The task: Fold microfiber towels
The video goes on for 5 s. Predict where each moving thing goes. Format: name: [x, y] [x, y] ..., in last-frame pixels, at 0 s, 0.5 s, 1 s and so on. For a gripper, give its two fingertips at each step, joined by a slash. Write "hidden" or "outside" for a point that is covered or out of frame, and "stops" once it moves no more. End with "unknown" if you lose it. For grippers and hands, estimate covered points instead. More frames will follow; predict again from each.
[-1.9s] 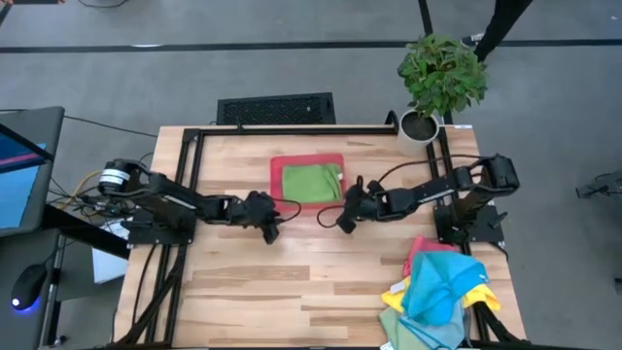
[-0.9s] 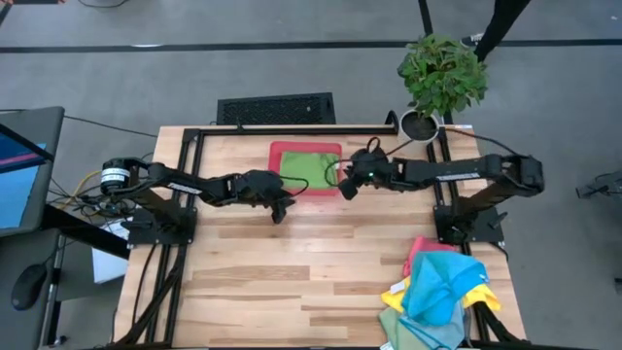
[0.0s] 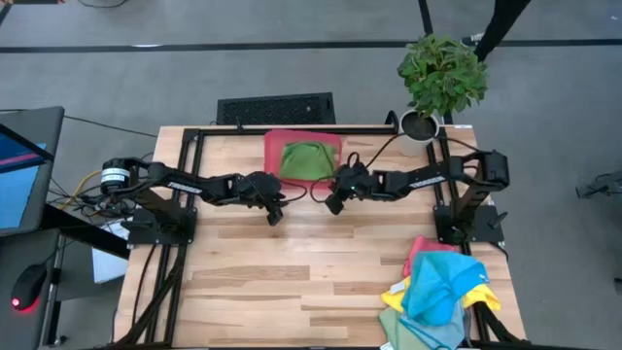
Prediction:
bright blue towel: [440, 284] [440, 284] [440, 284] [440, 284] [440, 284] [438, 283] [433, 281] [412, 268] [387, 253] [379, 244] [376, 240]
robot's left gripper: [286, 199]/[288, 204] [286, 198]/[288, 204] [287, 217]/[287, 223] [288, 221]/[289, 230] [289, 218]/[290, 227] [289, 217]/[290, 227] [290, 222]/[290, 232] [300, 223]/[299, 234] [318, 230]/[318, 242] stops
robot's right gripper: [328, 189]/[332, 185] [333, 190]/[336, 186] [373, 262]/[375, 258] [430, 291]/[432, 288] [453, 296]/[460, 285] [446, 289]/[453, 279] [421, 269]/[421, 268] [378, 230]/[378, 229] [360, 217]/[360, 215] [353, 207]/[354, 205] [351, 204]/[352, 202]

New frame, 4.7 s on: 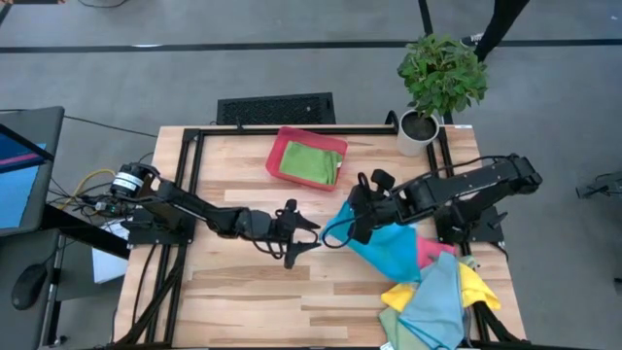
bright blue towel: [377, 240] [376, 240] [374, 238] [372, 236] [369, 234] [363, 234] [345, 247] [335, 252] stops
robot's left gripper: [321, 228]/[321, 244] [319, 228]/[320, 245] [317, 226]/[319, 242] [317, 224]/[319, 240] [318, 220]/[320, 230] [313, 230]/[313, 230] [294, 232]/[294, 232] [288, 238]/[288, 238] [283, 244]/[283, 244] stops
robot's right gripper: [352, 204]/[352, 203] [351, 204]/[352, 202] [348, 204]/[349, 202] [344, 203]/[344, 202] [341, 204]/[341, 202] [343, 207]/[344, 205] [339, 226]/[341, 218] [333, 239]/[336, 229] [322, 242]/[326, 232] [320, 242]/[322, 233] [325, 241]/[325, 241]

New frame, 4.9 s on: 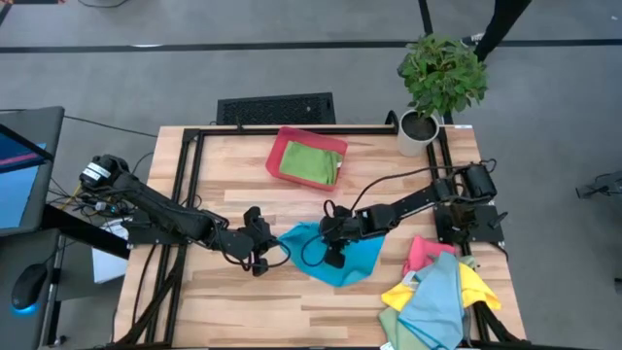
bright blue towel: [333, 253] [320, 244] [309, 215] [309, 176] [312, 188] [315, 180] [320, 182] [325, 205] [328, 199] [332, 206] [323, 240]
robot's left gripper: [282, 242]/[282, 242] [272, 230]/[272, 230] [265, 190]/[265, 190] [262, 153]/[262, 153] [258, 167]/[258, 167] [264, 150]/[264, 150] [272, 168]/[272, 168] [279, 174]/[279, 174] [293, 142]/[293, 142] [283, 213]/[283, 213] [269, 257]/[269, 257]
robot's right gripper: [323, 242]/[323, 241] [331, 226]/[331, 226] [342, 183]/[342, 183] [353, 149]/[353, 149] [361, 164]/[361, 163] [360, 150]/[360, 149] [358, 177]/[359, 175] [365, 183]/[365, 181] [374, 163]/[375, 162] [364, 225]/[364, 224] [340, 278]/[340, 276]

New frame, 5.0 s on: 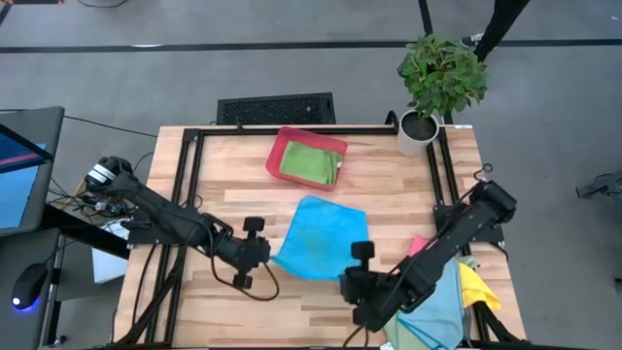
bright blue towel: [323, 240] [318, 253] [315, 270] [315, 274] [315, 274] [315, 274] [317, 273] [323, 268] [330, 262] stops
robot's left gripper: [269, 257]/[269, 257] [256, 262]/[255, 268] [261, 273]/[261, 283] [267, 289]/[267, 291] [264, 283]/[264, 283] [267, 296]/[267, 296] [264, 301]/[264, 301] [258, 277]/[258, 277] [260, 263]/[260, 263] [275, 259]/[275, 259] [271, 259]/[271, 259]
robot's right gripper: [340, 278]/[340, 276] [320, 304]/[319, 302] [322, 306]/[319, 299] [322, 243]/[321, 233] [316, 215]/[315, 208] [310, 210]/[309, 203] [311, 209]/[311, 203] [336, 202]/[337, 196] [355, 205]/[358, 199] [356, 194]/[359, 188] [365, 203]/[368, 196]

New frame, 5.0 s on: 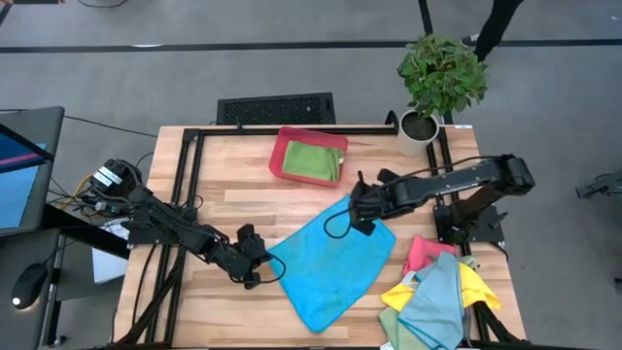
bright blue towel: [330, 262] [330, 260] [329, 260] [329, 260] [329, 260] [329, 260] [328, 260] [318, 253] [312, 249] stops
robot's left gripper: [271, 259]/[271, 259] [268, 259]/[268, 259] [254, 227]/[254, 227] [271, 252]/[271, 252] [265, 252]/[265, 252] [267, 238]/[267, 238] [274, 261]/[274, 261] [257, 233]/[257, 233] [268, 239]/[268, 239] [275, 260]/[275, 260] [273, 258]/[273, 258]
robot's right gripper: [365, 203]/[368, 196] [367, 206]/[371, 200] [366, 216]/[370, 209] [372, 227]/[375, 221] [369, 228]/[372, 222] [368, 232]/[372, 225] [369, 235]/[372, 229] [367, 233]/[371, 226] [371, 250]/[377, 239] [378, 257]/[384, 245] [373, 254]/[378, 242]

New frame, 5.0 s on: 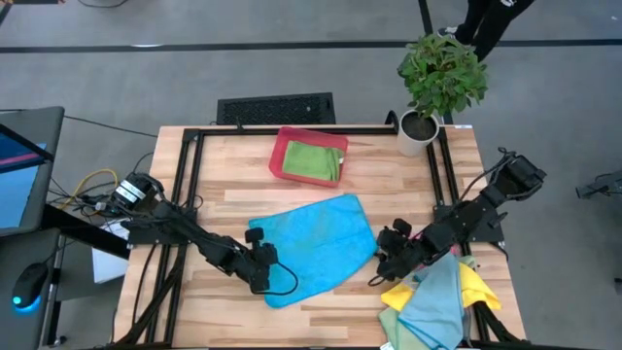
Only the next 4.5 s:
bright blue towel: [312, 249] [310, 248] [309, 247] [307, 247] [305, 246] [303, 245] [303, 245] [303, 245] [305, 239] [307, 233]
robot's left gripper: [273, 258]/[273, 258] [272, 259]/[272, 259] [271, 257]/[271, 257] [270, 256]/[270, 256] [264, 281]/[264, 282] [273, 291]/[269, 303] [278, 291]/[275, 301] [274, 294]/[274, 295] [268, 263]/[268, 263] [263, 238]/[263, 238]
robot's right gripper: [373, 254]/[378, 242] [371, 259]/[371, 258] [367, 252]/[368, 249] [362, 234]/[364, 231] [359, 230]/[361, 228] [358, 230]/[359, 228] [358, 230]/[359, 228] [357, 230]/[358, 227] [359, 239]/[360, 236] [365, 234]/[366, 227]

